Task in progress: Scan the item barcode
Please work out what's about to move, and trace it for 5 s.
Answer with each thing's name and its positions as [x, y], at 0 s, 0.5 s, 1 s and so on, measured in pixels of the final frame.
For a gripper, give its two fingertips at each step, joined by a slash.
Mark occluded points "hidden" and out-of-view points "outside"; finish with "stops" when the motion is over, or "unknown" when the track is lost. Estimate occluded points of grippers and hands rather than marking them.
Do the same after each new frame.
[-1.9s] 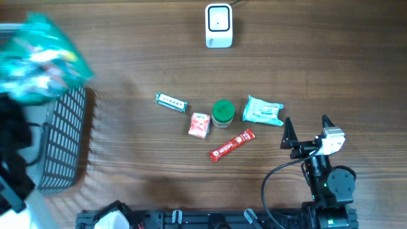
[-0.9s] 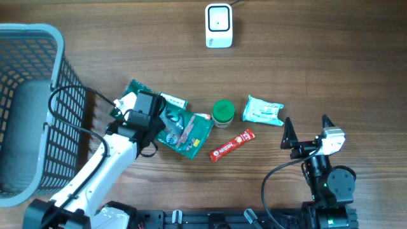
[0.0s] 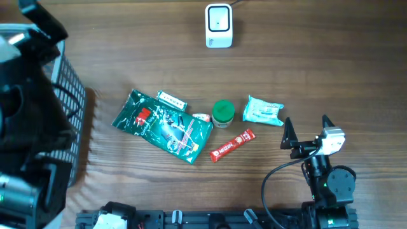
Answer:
small jar with green lid: [223, 113] [223, 113] [223, 113] [223, 113] [223, 113] [223, 113] [223, 113] [223, 114] [226, 107] [229, 100] [232, 94]
robot's left gripper: outside outside/[13, 156] outside/[60, 202] outside [17, 175]/[83, 181] [89, 122]/[133, 129] [115, 120]/[150, 125] [114, 124]/[148, 127] [116, 128]/[149, 130] [117, 133]/[150, 135] [114, 118]/[149, 124]
robot's right gripper: [288, 118]/[322, 115] [289, 118]/[324, 115] [280, 120]/[301, 119] [276, 124]/[290, 127] [268, 92]/[294, 104] [232, 99]/[261, 115] [222, 93]/[246, 114] [212, 105]/[234, 125] [216, 113]/[231, 124] [221, 94]/[240, 97] [221, 93]/[240, 95]

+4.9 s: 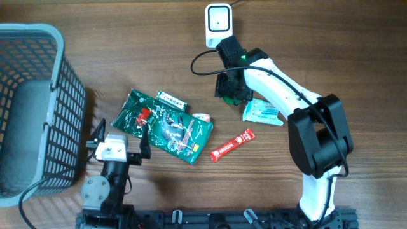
small jar with green lid: [231, 94] [233, 94] [234, 95] [235, 95] [231, 105] [221, 123] [209, 143] hidden hidden hidden hidden
robot's left gripper: [108, 119]/[145, 123] [121, 119]/[155, 127] stops
robot's right gripper: [221, 93]/[240, 95] [216, 94]/[243, 99] [220, 90]/[247, 100] [227, 89]/[248, 103] [228, 96]/[242, 106] [211, 125]/[229, 133] [196, 146]/[216, 146] [210, 69]/[231, 69] [208, 3]/[228, 1] [220, 18]/[239, 15] [300, 29]/[320, 34]

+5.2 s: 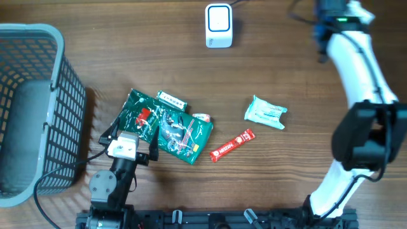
light teal wipes packet: [265, 113] [265, 113] [265, 113] [265, 113] [265, 113] [270, 113] [269, 114] [265, 112] [237, 92] [207, 89] [191, 91]
robot's right gripper: [339, 40]/[357, 53] [401, 81]/outside [392, 41]/[405, 73] [291, 104]/[291, 104] [270, 117]/[270, 117] [277, 115]/[278, 115] [249, 99]/[279, 109] [252, 107]/[268, 114] [235, 91]/[236, 92] [210, 97]/[210, 97] [198, 86]/[198, 86]

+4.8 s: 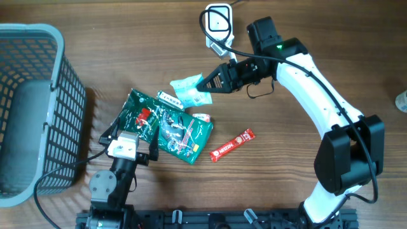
light teal wipes packet: [191, 91] [191, 91] [242, 31] [234, 2] [250, 18] [295, 50] [339, 82] [375, 107] hidden hidden [375, 107]
robot's right gripper: [199, 89]/[199, 89] [196, 90]/[197, 90] [230, 39]/[231, 39] [224, 2]/[225, 1] [239, 27]/[240, 26] [360, 80]/[361, 80] [352, 42]/[376, 68] [308, 42]/[339, 69] [288, 62]/[325, 82] [211, 111]/[240, 115] [218, 135]/[245, 142]

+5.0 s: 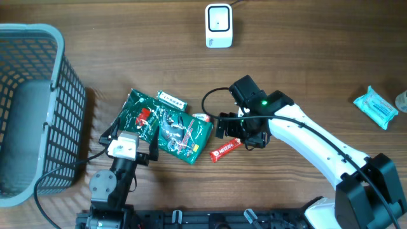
red Nescafe stick sachet: [232, 145] [232, 145] [226, 146] [223, 121] [210, 122] [200, 123] [201, 106] [198, 81] [210, 34] [252, 55] [353, 79]
robot's right gripper: [218, 135]/[245, 142] [227, 126]/[240, 138] [229, 142]/[230, 142] [224, 113]/[225, 114] [196, 121]/[196, 120] [200, 133]/[200, 132] [200, 100]/[200, 100] [200, 68]/[201, 68] [212, 28]/[212, 28] [267, 46]/[267, 46] [357, 69]/[360, 73]

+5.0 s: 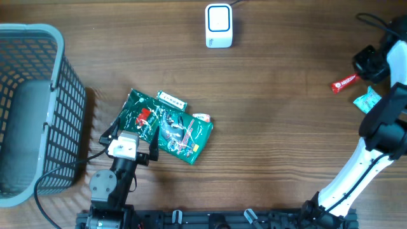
slim green and white pack: [172, 101] [172, 101] [172, 101] [172, 101] [172, 101] [172, 101] [172, 101] [173, 101] [179, 98] [227, 93] [247, 95]
robot's right gripper: [357, 69]/[360, 73] [357, 25]/[376, 54] [362, 74]/[392, 98] [324, 98]/[353, 108] [226, 88]/[245, 88] [171, 92]/[195, 83] [164, 108]/[185, 92] [168, 102]/[183, 92] [172, 99]/[182, 94] [217, 94]/[223, 92] [238, 99]/[265, 96]

